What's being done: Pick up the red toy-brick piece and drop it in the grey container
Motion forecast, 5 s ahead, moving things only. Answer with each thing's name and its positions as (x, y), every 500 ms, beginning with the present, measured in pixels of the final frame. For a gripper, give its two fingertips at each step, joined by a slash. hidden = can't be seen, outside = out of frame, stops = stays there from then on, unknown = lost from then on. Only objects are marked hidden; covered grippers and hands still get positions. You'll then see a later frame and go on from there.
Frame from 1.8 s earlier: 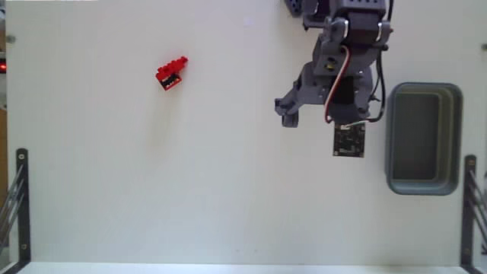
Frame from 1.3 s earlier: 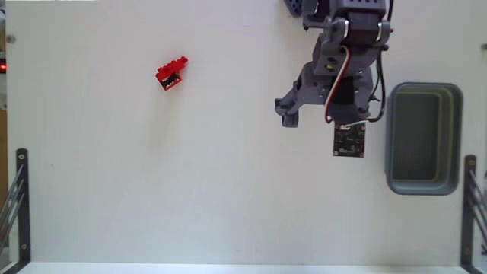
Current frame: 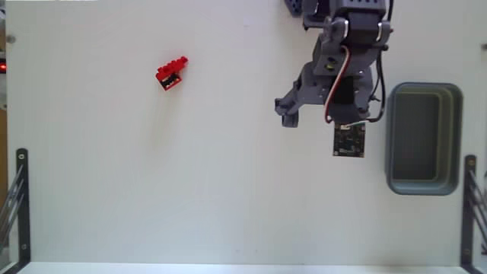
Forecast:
gripper: (331, 118)/(331, 57) (331, 118)/(331, 57) (331, 118)/(331, 57) (331, 118)/(331, 57) (331, 118)/(331, 57) (331, 118)/(331, 57) (331, 118)/(331, 57) (331, 118)/(331, 57) (306, 115)/(319, 57) (274, 105)/(302, 53) (243, 85)/(286, 44)

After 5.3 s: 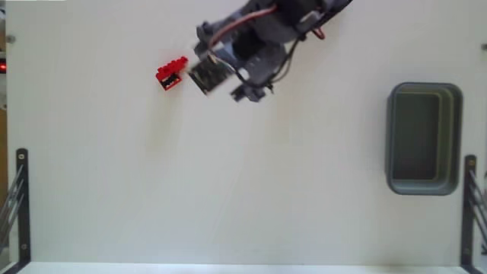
gripper: (229, 71)/(278, 38) (216, 55)/(271, 31) (217, 57)/(272, 32) (217, 57)/(272, 32) (216, 59)/(272, 32) (202, 70)/(259, 43) (188, 81)/(245, 53) (177, 90)/(234, 62) (175, 89)/(233, 61) (172, 84)/(231, 58) (169, 86)/(227, 60)

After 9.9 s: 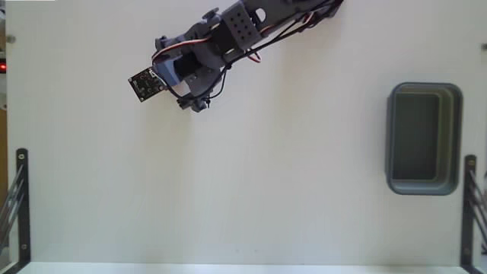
gripper: (173, 88)/(226, 65) (173, 88)/(225, 66) (173, 88)/(223, 67) (173, 89)/(221, 68) (172, 89)/(218, 69) (172, 89)/(215, 71) (172, 90)/(212, 72) (172, 90)/(209, 74) (171, 90)/(206, 75) (171, 91)/(203, 77) (171, 91)/(200, 78)

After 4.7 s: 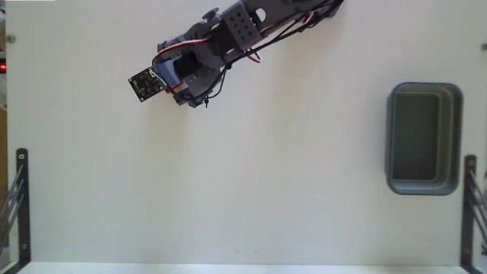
gripper: (171, 91)/(202, 78) (171, 91)/(198, 79) (171, 91)/(196, 80) (170, 91)/(192, 82) (170, 91)/(190, 83) (170, 91)/(190, 83) (171, 91)/(190, 82) (174, 88)/(194, 79) (172, 88)/(193, 79) (167, 89)/(189, 79) (163, 89)/(186, 79)

